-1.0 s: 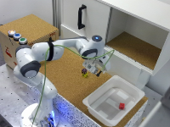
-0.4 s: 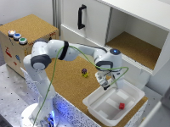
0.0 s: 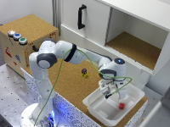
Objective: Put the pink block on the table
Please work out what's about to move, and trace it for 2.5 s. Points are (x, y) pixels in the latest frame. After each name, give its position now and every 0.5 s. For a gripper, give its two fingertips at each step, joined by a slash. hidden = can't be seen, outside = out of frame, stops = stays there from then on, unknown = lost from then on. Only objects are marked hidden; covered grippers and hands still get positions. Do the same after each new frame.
pinkish-red block: (122, 106) (122, 106) (121, 106) (122, 105) (117, 89) hidden
gripper: (121, 98)/(118, 90) (122, 106)/(120, 97) (123, 108)/(121, 99) (124, 105)/(123, 101) (124, 92)/(122, 89) (108, 72)/(105, 70)

